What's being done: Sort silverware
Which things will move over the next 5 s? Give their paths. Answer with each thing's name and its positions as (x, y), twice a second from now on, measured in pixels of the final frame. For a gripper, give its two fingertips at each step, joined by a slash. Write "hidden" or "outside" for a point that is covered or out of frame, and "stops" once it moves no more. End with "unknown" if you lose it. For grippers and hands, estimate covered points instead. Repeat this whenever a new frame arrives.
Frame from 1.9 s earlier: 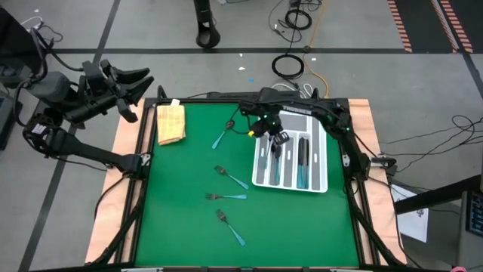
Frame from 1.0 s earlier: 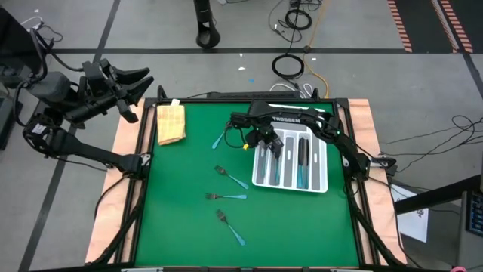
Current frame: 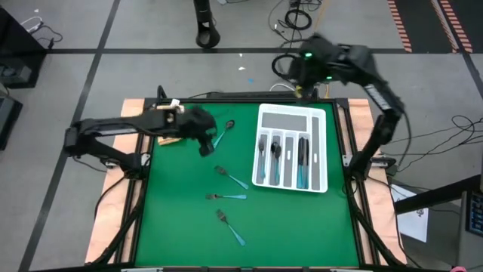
teal-handled fork: (231, 177) (231, 177) (231, 177) (231, 177) (231, 177) (230, 179) (230, 178) (236, 163) (245, 161) (256, 161) (260, 162)
robot's left gripper: (214, 128)/(217, 135) (228, 154)/(227, 161) (226, 164)/(223, 171) (222, 163)/(220, 170) (221, 168)/(219, 175) (222, 167)/(221, 172) (220, 168)/(220, 169) (224, 147)/(224, 147) (253, 135)/(253, 135) (260, 142)/(260, 142) (260, 146)/(258, 147)
robot's right gripper: (293, 84)/(295, 77) (306, 80)/(309, 73) (305, 80)/(308, 73) (305, 80)/(308, 73) (305, 80)/(308, 74) (303, 83)/(306, 76) (303, 83)/(306, 76) (304, 83)/(306, 76) (309, 76)/(312, 69) (313, 73)/(315, 66) (309, 77)/(311, 70)

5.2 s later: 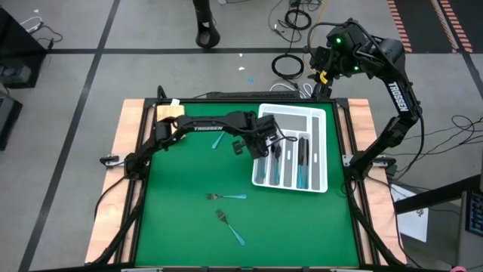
teal-handled fork: (230, 227) (230, 227) (230, 227) (230, 227) (230, 227) (230, 227) (230, 227) (230, 227) (231, 226) (237, 220) (248, 202)
robot's left gripper: (261, 147)/(259, 147) (265, 127)/(264, 128) (214, 103)/(215, 105) (185, 116)/(186, 117) (169, 112)/(170, 113) stops
robot's right gripper: (309, 77)/(311, 70) (309, 77)/(311, 70) (310, 78)/(313, 71) (259, 142)/(259, 136) (224, 196)/(226, 190) (222, 216)/(226, 209) (222, 220)/(227, 210) (219, 217)/(225, 207) (217, 220)/(223, 210) (225, 209)/(227, 207) (235, 201)/(235, 201)

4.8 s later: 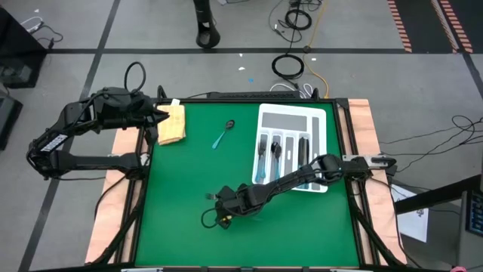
teal-handled fork: (244, 214) (254, 184) (263, 159) (263, 161) (262, 161) (260, 162) stops
robot's left gripper: (169, 114)/(169, 116) (169, 114)/(169, 116) (168, 114)/(169, 116) (167, 116)/(168, 118) (167, 115)/(168, 117) (167, 115)/(168, 117) (167, 115)/(168, 117) (187, 117)/(188, 119) (219, 121)/(222, 126) (225, 122)/(229, 127) (225, 129)/(226, 130)
robot's right gripper: (227, 209)/(228, 209) (249, 175)/(249, 175) (255, 139)/(255, 139) (268, 148)/(268, 148) (266, 146)/(266, 146) (258, 149)/(262, 145) (247, 145)/(253, 137) (258, 123)/(265, 115) (304, 92)/(312, 86) (311, 89)/(319, 82) (311, 89)/(318, 82)

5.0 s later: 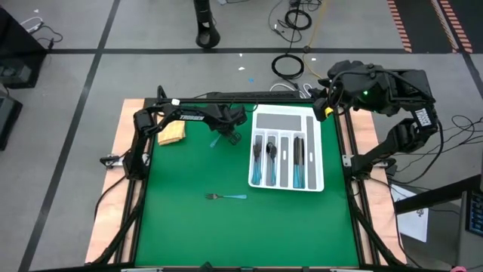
teal-handled spoon: (222, 133) (235, 130) (249, 142) (262, 152) (268, 154) (266, 160) (265, 163) (265, 164) (266, 165) stops
robot's left gripper: (225, 129)/(226, 130) (239, 123)/(239, 124) (267, 130)/(267, 130) (267, 151)/(267, 151) (273, 151)/(273, 151) (275, 155)/(275, 155) (273, 158)/(277, 161) (268, 134)/(273, 137) (209, 78)/(216, 82) (192, 78)/(198, 83) (192, 79)/(198, 85)
robot's right gripper: (311, 89)/(318, 82) (314, 88)/(322, 80) (337, 79)/(345, 72) (329, 89)/(336, 82) (318, 104)/(324, 96) (320, 105)/(327, 97) (320, 108)/(326, 100) (313, 127)/(319, 118) (272, 152)/(274, 147) (270, 157)/(271, 156) (273, 152)/(273, 152)

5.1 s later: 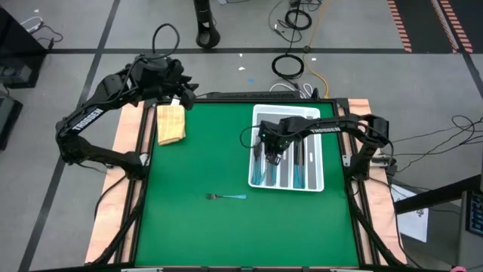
teal-handled fork: (226, 196) (226, 196) (226, 196) (226, 196) (226, 196) (226, 196) (228, 195) (230, 193) (235, 178) (240, 159) (248, 157)
robot's left gripper: (191, 78)/(198, 85) (190, 85)/(196, 92) (193, 147)/(196, 154) (191, 174)/(198, 175) (202, 192)/(209, 192) (204, 197)/(211, 197) (207, 198)/(213, 198) (211, 189)/(212, 189) (215, 184)/(215, 184) (228, 149)/(228, 149) (249, 138)/(249, 138)
robot's right gripper: (273, 149)/(273, 149) (266, 145)/(266, 145) (267, 131)/(268, 129) (275, 139)/(277, 133) (273, 139)/(275, 133) (273, 139)/(275, 133) (273, 139)/(275, 133) (273, 140)/(275, 133) (273, 139)/(275, 133) (285, 118)/(287, 111) (296, 106)/(299, 100)

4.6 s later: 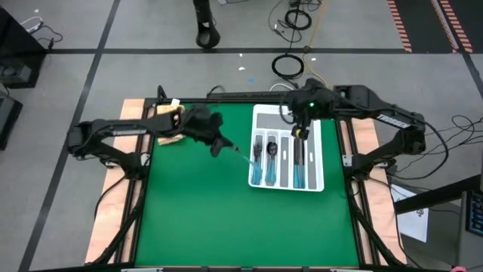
teal-handled fork: (241, 155) (250, 157) (255, 160) (256, 162) stops
robot's left gripper: (232, 145)/(232, 145) (251, 139)/(251, 139) (250, 133)/(250, 133) (252, 141)/(252, 141) (255, 145)/(255, 146) (256, 138)/(254, 144) (246, 93)/(247, 101) (185, 88)/(187, 96) (181, 123)/(181, 130) (180, 137)/(179, 142) (188, 146)/(187, 151)
robot's right gripper: (288, 114)/(291, 107) (297, 106)/(299, 100) (297, 106)/(300, 100) (297, 106)/(300, 100) (297, 107)/(300, 100) (299, 108)/(301, 102) (317, 114)/(317, 107) (342, 116)/(343, 109) (313, 151)/(310, 144) (323, 162)/(319, 155) (315, 166)/(312, 160)

